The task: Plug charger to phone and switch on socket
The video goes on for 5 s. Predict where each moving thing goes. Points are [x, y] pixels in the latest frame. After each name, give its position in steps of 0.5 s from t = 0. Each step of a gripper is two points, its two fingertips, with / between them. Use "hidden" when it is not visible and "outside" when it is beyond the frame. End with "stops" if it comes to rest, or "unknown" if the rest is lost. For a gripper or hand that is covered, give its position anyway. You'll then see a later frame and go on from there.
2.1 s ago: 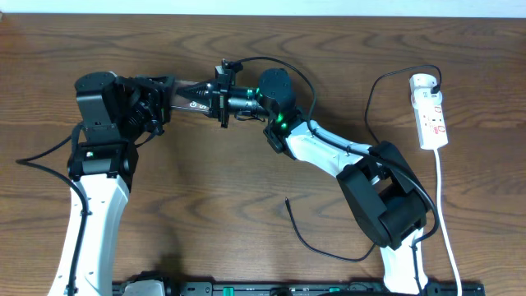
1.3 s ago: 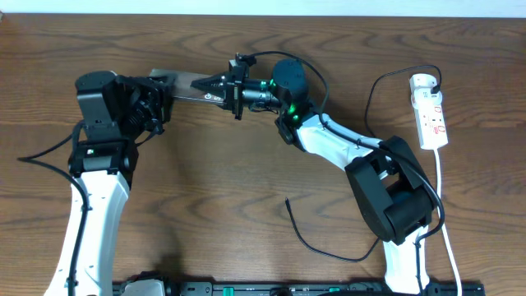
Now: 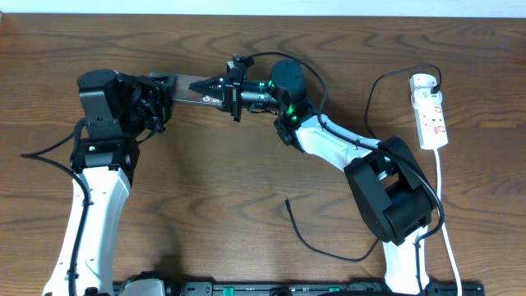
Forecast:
Galaxy smartphone: [186, 90] [182, 92] [182, 91] [181, 90] [181, 90] [181, 90] [181, 91] [179, 91] [151, 90] [151, 86] [173, 99]
robot's left gripper: [174, 86]/[173, 76] [173, 86]/[173, 76] [173, 85]/[173, 76] [173, 83]/[172, 78] [172, 81]/[172, 79] [172, 81]/[172, 80] [171, 82]/[171, 80] [170, 82]/[170, 81] [137, 83]/[137, 81] [149, 76]/[149, 75] [178, 84]/[178, 83]
robot's right gripper: [192, 88]/[192, 89] [188, 91]/[188, 92] [187, 91]/[187, 92] [186, 90]/[186, 91] [186, 90]/[186, 90] [186, 90]/[186, 92] [182, 85]/[184, 103] [179, 77]/[184, 114] [189, 75]/[194, 108] [203, 85]/[212, 108] [238, 111]/[269, 123]

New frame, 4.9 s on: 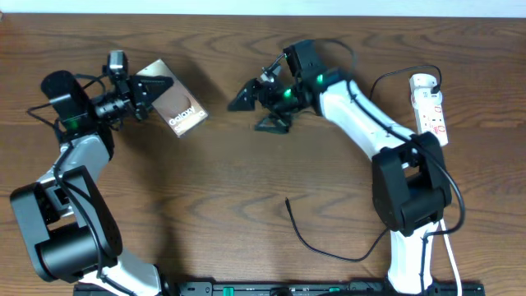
Galaxy smartphone: [172, 98] [178, 102] [184, 106] [184, 106] [184, 106] [184, 106] [184, 106] [184, 106] [183, 105] [183, 105] [172, 103]
black charger cable: [380, 171] [380, 171] [380, 171] [380, 171] [380, 171] [380, 171] [380, 171] [380, 171] [374, 168] [368, 165] [353, 155]
robot's left gripper: [174, 83]/[173, 82] [184, 85]/[184, 85] [186, 91]/[186, 90] [186, 91]/[186, 90] [186, 91]/[186, 90] [186, 91]/[186, 90] [186, 91]/[186, 90] [186, 91]/[186, 90] [186, 91]/[186, 90] [185, 90]/[185, 89] [170, 88]/[169, 88]
robot's right gripper: [232, 110]/[258, 127] [267, 137]/[306, 132] [278, 186]/[316, 173] [277, 215]/[313, 201] [286, 216]/[305, 209] [283, 212]/[299, 206] [285, 215]/[300, 209] [290, 214]/[296, 212] [292, 213]/[292, 213] [269, 194]/[269, 194] [254, 155]/[254, 155]

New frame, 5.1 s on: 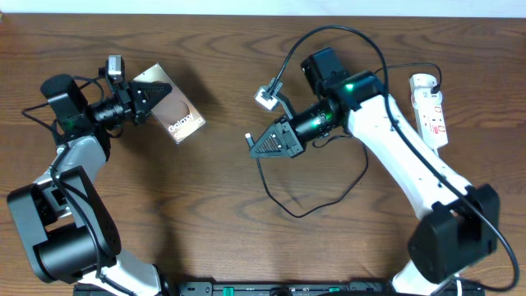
Galaxy smartphone: [169, 103] [168, 102] [191, 104] [191, 104] [193, 104] [196, 104] stops
robot's left gripper: [170, 88]/[170, 88] [170, 87]/[170, 87] [193, 89]/[193, 88] [193, 89]/[193, 88] [201, 90]/[201, 89] [200, 89]/[200, 89] [204, 90]/[204, 89] [205, 90]/[205, 89] [205, 90]/[205, 89] [205, 89]/[205, 89] [200, 88]/[200, 88]
robot's right gripper: [251, 154]/[251, 154] [233, 156]/[233, 156] [224, 160]/[224, 160] stops

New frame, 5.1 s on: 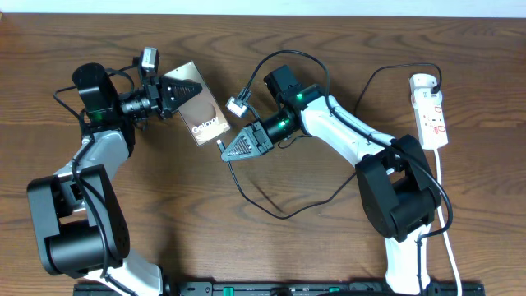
Galaxy smartphone: [197, 104] [198, 104] [199, 104] [200, 104] [201, 103] [201, 102] [205, 105] [194, 106] [180, 123] [182, 151] [180, 162]
black charger cable: [340, 156] [340, 156] [340, 156] [340, 155] [339, 155] [339, 155] [340, 156] [339, 155] [337, 157] [338, 165] [338, 168]
robot's left gripper: [200, 88]/[200, 88] [201, 88]/[201, 88] [201, 88]/[201, 88] [203, 89]/[203, 88] [207, 88]/[207, 88] [208, 87]/[208, 86] [213, 90]/[213, 90] [195, 86]/[195, 86] [182, 113]/[182, 112] [178, 146]/[179, 145] [172, 155]/[173, 154]
robot's right gripper: [223, 158]/[223, 158] [223, 157]/[223, 157] [222, 156]/[222, 156] [222, 156]/[222, 156] [221, 154]/[221, 154] [222, 152]/[222, 152] [223, 147]/[226, 148] [223, 147]/[227, 148] [224, 145]/[230, 145] [229, 146]/[243, 146] [230, 147]/[244, 146]

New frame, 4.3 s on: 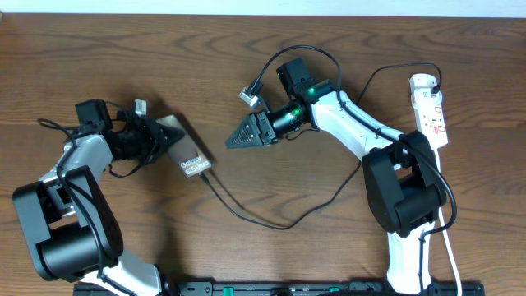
Galaxy smartphone: [183, 146] [181, 157] [178, 168] [181, 170] [186, 169] [192, 168] stops
robot's left gripper: [181, 136]/[181, 135] [174, 151]/[175, 150] [175, 161]/[175, 160] [173, 164]/[176, 161] [172, 167]/[180, 159] [172, 170]/[183, 158] [170, 173]/[187, 154] [160, 173]/[182, 153] [144, 157]/[173, 143] [147, 161]/[175, 147] [148, 164]/[176, 150]
robot's right gripper: [228, 145]/[240, 145] [230, 147]/[244, 146] [230, 147]/[244, 147] [230, 148]/[244, 147] [230, 148]/[244, 148] [230, 148]/[244, 148] [231, 149]/[245, 149] [244, 151]/[266, 152] [333, 109]/[365, 117] [492, 63]/outside [448, 103]/[471, 124]

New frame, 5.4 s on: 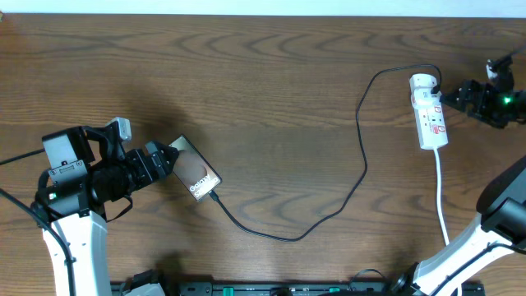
robot's right gripper: [442, 99]/[469, 112] [437, 94]/[467, 104] [428, 94]/[453, 104] [420, 97]/[444, 107] [414, 98]/[437, 107] [413, 98]/[437, 107] [411, 98]/[435, 106] [411, 100]/[437, 110] stops

